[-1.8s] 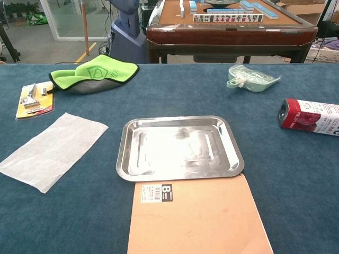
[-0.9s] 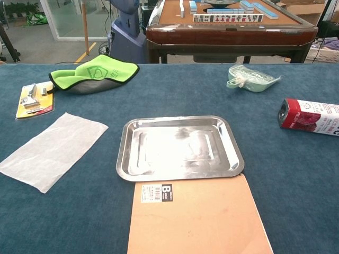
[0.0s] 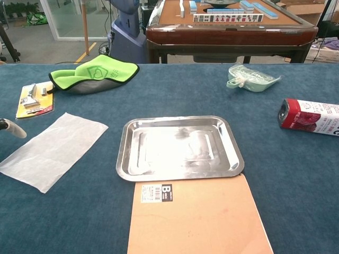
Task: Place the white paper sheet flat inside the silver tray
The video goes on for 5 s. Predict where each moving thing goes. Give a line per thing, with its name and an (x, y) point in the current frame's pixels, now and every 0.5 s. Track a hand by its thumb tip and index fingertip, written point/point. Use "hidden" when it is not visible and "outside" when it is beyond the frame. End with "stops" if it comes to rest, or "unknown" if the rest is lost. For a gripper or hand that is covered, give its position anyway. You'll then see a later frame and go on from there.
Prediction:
white paper sheet: (55, 149) (55, 149) (55, 149) (56, 149) (58, 148) (59, 147) (60, 147) (65, 144) (70, 137) (77, 125) (90, 99)
five-fingered robot hand: (0, 171)/(25, 136) (0, 173)/(27, 139) (0, 174)/(29, 141) (3, 171)/(32, 141) (7, 167)/(35, 141) (11, 166)/(37, 141) (13, 166)/(38, 141) (24, 157)/(40, 137) (36, 140)/(40, 129) (44, 120)/(37, 115) (62, 88)/(48, 82)

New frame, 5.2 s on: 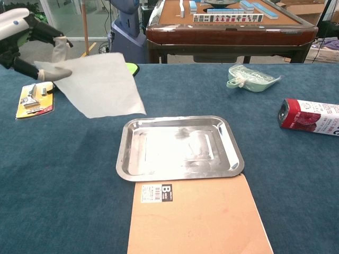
white paper sheet: (97, 85) (131, 66) (167, 121) (177, 133) (198, 144) (182, 149) (163, 148) (165, 144) (164, 138) (159, 135) (155, 133)
five-fingered robot hand: (71, 72)/(56, 65) (126, 43)/(109, 38) (171, 113)/(158, 106) (173, 131)/(159, 124) (194, 142)/(181, 134) (169, 156)/(160, 149) (142, 163)/(139, 157) (137, 157)/(137, 153) (129, 144)/(138, 139) (118, 129)/(160, 116) (112, 117)/(155, 95)

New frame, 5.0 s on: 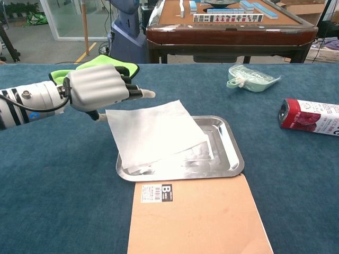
white paper sheet: (155, 133) (155, 135) (155, 135) (155, 135) (155, 135) (157, 140) (162, 146) (170, 150) (170, 150) (167, 149) (177, 151)
five-fingered robot hand: (112, 117)/(155, 95) (99, 116)/(142, 86) (110, 113)/(151, 74) (135, 140)/(162, 110) (151, 147)/(171, 120) (164, 156)/(176, 135) (174, 167)/(183, 149) (180, 173)/(190, 154) (171, 165)/(181, 146) (141, 168)/(154, 149) (154, 172)/(164, 152)

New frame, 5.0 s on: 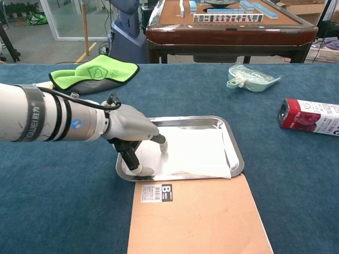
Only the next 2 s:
five-fingered robot hand: (154, 172)/(164, 152) (155, 166)/(163, 147) (150, 159)/(161, 138) (107, 123)/(129, 96) (49, 95)/(71, 60)

